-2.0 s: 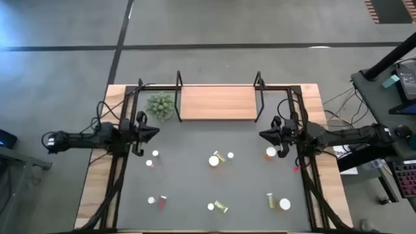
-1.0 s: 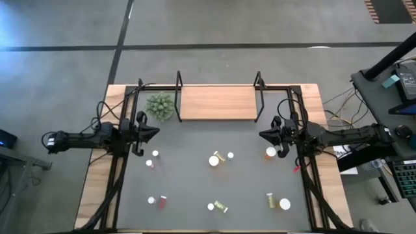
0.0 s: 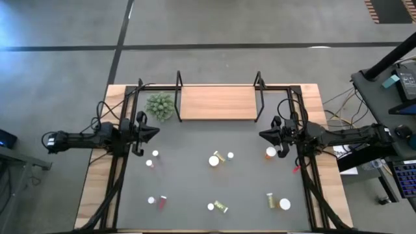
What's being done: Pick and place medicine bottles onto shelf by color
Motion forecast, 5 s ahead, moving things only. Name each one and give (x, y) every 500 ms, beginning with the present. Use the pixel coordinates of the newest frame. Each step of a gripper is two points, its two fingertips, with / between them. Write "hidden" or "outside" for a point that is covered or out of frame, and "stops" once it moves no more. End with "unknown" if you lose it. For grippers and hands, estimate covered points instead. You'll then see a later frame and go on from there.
robot's right gripper: (255, 136)/(255, 136) (255, 136)/(255, 136) (255, 136)/(255, 136) (262, 129)/(262, 129) (273, 118)/(273, 118) (264, 114)/(264, 114) (260, 112)/(260, 112) (241, 127)/(241, 127) (229, 136)/(229, 136) (230, 146)/(230, 146) (232, 151)/(233, 151)

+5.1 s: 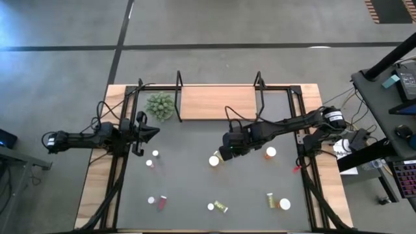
robot's right gripper: (234, 153)/(234, 153) (229, 156)/(235, 155) (228, 157)/(235, 154) (227, 154)/(233, 150) (228, 155)/(234, 152) (229, 156)/(235, 152) (230, 155)/(233, 153) (229, 140)/(232, 138) (229, 119)/(233, 118) (233, 112)/(236, 110) (238, 96)/(240, 93)

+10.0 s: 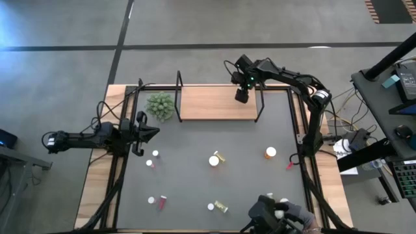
robot's right gripper: (238, 94)/(240, 87) (236, 85)/(242, 77) (237, 86)/(245, 80) (233, 107)/(241, 102) (232, 137)/(239, 131) (226, 153)/(232, 147) (222, 156)/(228, 149) (216, 161)/(222, 153) (213, 167)/(220, 157) (211, 171)/(218, 160) (208, 166)/(216, 156)

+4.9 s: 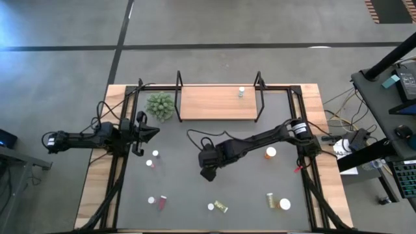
robot's right gripper: (208, 167)/(216, 157) (209, 165)/(217, 155) (211, 163)/(216, 158) (214, 153)/(219, 148) (220, 128)/(225, 123) (222, 101)/(226, 95) (226, 96)/(229, 91) (228, 92)/(232, 87) stops

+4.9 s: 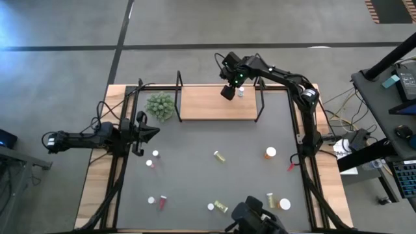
robot's right gripper: (226, 92)/(229, 86) (226, 93)/(230, 87) (227, 94)/(230, 88) (226, 93)/(229, 88) (226, 94)/(229, 88) (226, 93)/(229, 87) (226, 92)/(229, 87) (224, 91)/(227, 86) (223, 91)/(228, 84) (223, 84)/(232, 74) (240, 84)/(254, 76)

